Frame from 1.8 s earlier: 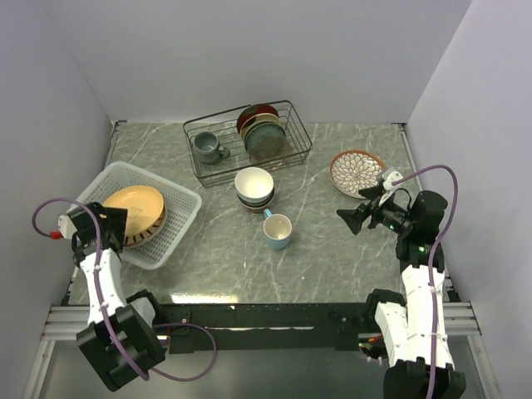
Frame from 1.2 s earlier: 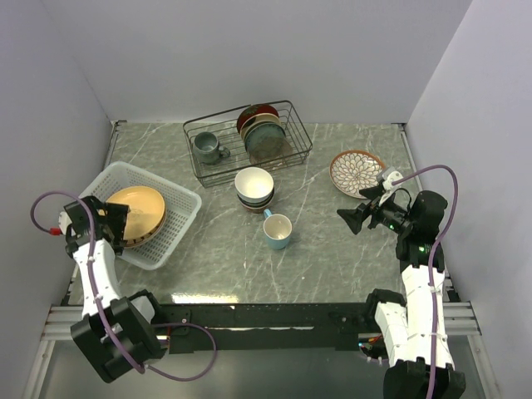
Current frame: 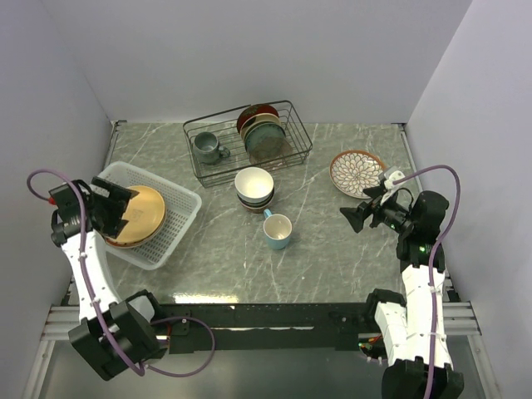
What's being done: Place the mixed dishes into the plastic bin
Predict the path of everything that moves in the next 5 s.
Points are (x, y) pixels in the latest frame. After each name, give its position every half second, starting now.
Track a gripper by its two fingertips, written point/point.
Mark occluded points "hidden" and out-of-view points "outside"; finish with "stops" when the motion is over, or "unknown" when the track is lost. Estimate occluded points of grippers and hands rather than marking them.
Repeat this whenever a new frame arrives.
robot's left gripper: (126, 220)/(136, 193) (154, 205)/(168, 189) (172, 200)/(188, 194) (159, 194)/(181, 188) (149, 194)/(174, 188) (148, 195)/(173, 189) (148, 195)/(173, 190) (148, 196)/(173, 190) (145, 197)/(171, 190) (168, 198)/(187, 193) (207, 207)/(219, 200)
robot's right gripper: (341, 207)/(363, 190) (343, 206)/(365, 189) (344, 208)/(366, 190) (353, 190)/(379, 179) (354, 179)/(379, 173) (339, 199)/(362, 186) (342, 207)/(359, 193) (350, 197)/(354, 193) (355, 196)/(355, 196) (360, 200)/(361, 200) (356, 219)/(356, 219)

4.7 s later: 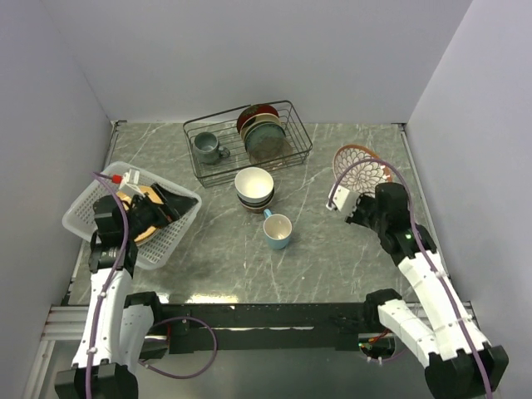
flower-patterned plate with brown rim: (362, 170) (350, 187) (340, 199) (337, 202) (336, 205) (328, 207) (297, 211) (268, 206) (250, 200) (227, 195) (196, 188)
robot's left gripper: (182, 207)/(196, 199) (221, 208)/(234, 201) (269, 213)/(290, 201) (292, 217)/(318, 208) (312, 209)/(313, 209) (301, 209)/(302, 209) (265, 217)/(266, 217) (241, 202)/(242, 202) (224, 200)/(225, 199) (201, 198)/(202, 197) (168, 194)/(170, 193)
robot's right gripper: (361, 203)/(361, 203) (356, 222)/(356, 222) (354, 226)/(354, 226) (352, 227)/(352, 227) (351, 231)/(351, 231) (342, 238)/(341, 228) (338, 243)/(339, 213) (329, 240)/(336, 206) (322, 234)/(334, 202) (321, 216)/(338, 195) (331, 212)/(352, 193)

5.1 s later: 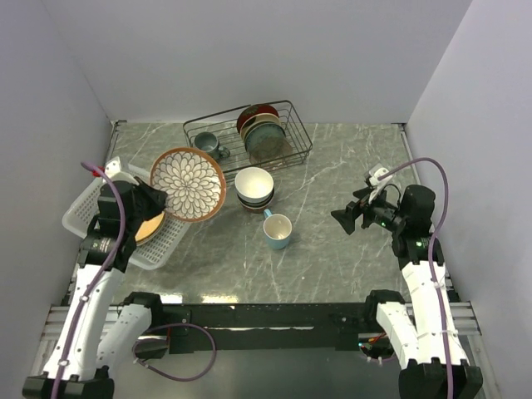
flower-patterned plate with brown rim: (188, 185) (161, 183) (142, 193) (133, 203) (131, 205) (132, 210) (134, 214) (133, 213) stops
robot's left gripper: (163, 193)/(164, 192) (142, 200)/(143, 199) (128, 214)/(129, 213) (124, 224)/(124, 223) (122, 226)/(122, 225) (120, 234)/(119, 207) (122, 239)/(122, 210) (123, 239)/(126, 209) (135, 228)/(143, 199) (160, 212)/(171, 191) (173, 199)/(188, 190)
robot's right gripper: (332, 211)/(353, 193) (334, 209)/(356, 192) (334, 209)/(356, 192) (334, 209)/(356, 192) (334, 210)/(356, 193) (334, 210)/(356, 193) (335, 209)/(358, 193) (342, 206)/(365, 191) (339, 213)/(360, 195) (326, 222)/(336, 192) (300, 218)/(301, 186)

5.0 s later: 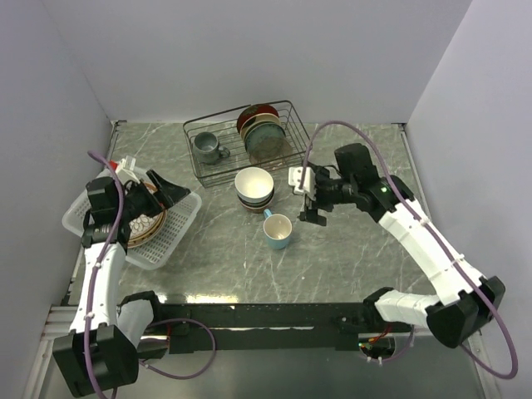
white bowl: (254, 185) (254, 185) (254, 185) (254, 185) (255, 185) (255, 181) (252, 188) (249, 195) (247, 200) (242, 201) (218, 195)
robot's left gripper: (173, 199)/(188, 190) (160, 197)/(182, 192) (159, 199)/(181, 192) (158, 198)/(180, 192) (158, 199)/(180, 192) (158, 199)/(180, 192) (177, 203)/(192, 194) (208, 209)/(222, 199) (229, 211)/(243, 204) (231, 214)/(232, 213) (207, 205)/(208, 204)
robot's right gripper: (298, 216)/(299, 184) (281, 217)/(279, 185) (265, 212)/(264, 184) (253, 204)/(253, 191) (252, 204)/(252, 203) (255, 199)/(255, 198) (257, 202)/(257, 201) (257, 223)/(257, 222) (255, 226)/(255, 225) (255, 232)/(250, 221) (248, 229)/(241, 204)

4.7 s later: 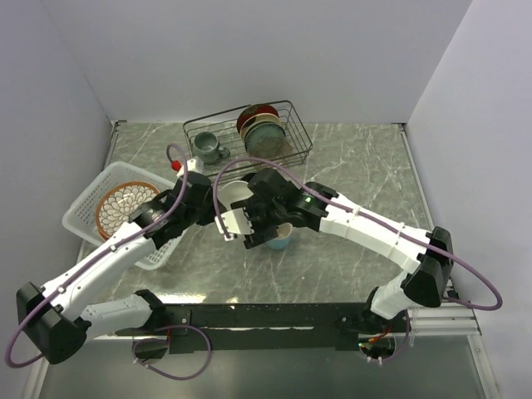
white bowl: (237, 199) (200, 190) (151, 189) (129, 198) (126, 200) stops
robot's left gripper: (224, 209)/(224, 208) (189, 200)/(190, 200) (137, 203)/(138, 203) (117, 216)/(117, 215) (120, 222)/(120, 220) (112, 230)/(123, 203) (106, 215)/(118, 186) (145, 191)/(162, 170) (197, 191)/(217, 179) (229, 202)/(252, 195) (234, 199)/(258, 194)
robot's right gripper: (254, 234)/(246, 213) (258, 221)/(254, 192) (277, 230)/(277, 198) (288, 227)/(293, 196) (299, 225)/(305, 196) (301, 224)/(308, 195) (308, 220)/(316, 190) (312, 217)/(322, 188) (314, 219)/(323, 190) stops

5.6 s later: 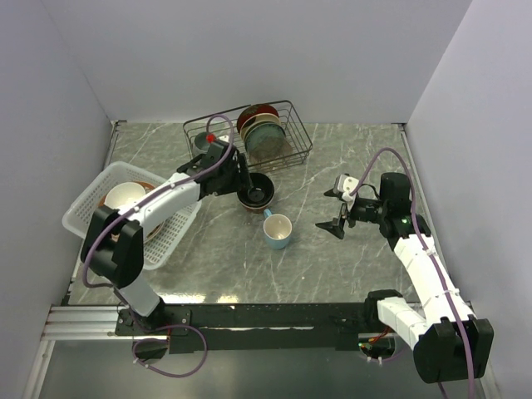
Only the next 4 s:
black bowl: (255, 190) (255, 190) (255, 190) (255, 189) (244, 183) (230, 176) (237, 185) (245, 187) (253, 189)
robot's left gripper: (232, 190)/(252, 185) (236, 192)/(247, 190) (238, 192)/(241, 191) (239, 188)/(239, 188) (226, 182)/(226, 182) (212, 180)/(212, 180) (218, 190)/(218, 190) (228, 191)/(228, 191) (234, 193)/(235, 193)
robot's right gripper: (316, 223)/(324, 194) (317, 223)/(325, 195) (317, 224)/(325, 195) (317, 224)/(325, 195) (317, 224)/(325, 195) (317, 224)/(325, 196) (282, 196)/(294, 173) (256, 183)/(277, 177) (268, 183)/(268, 183)

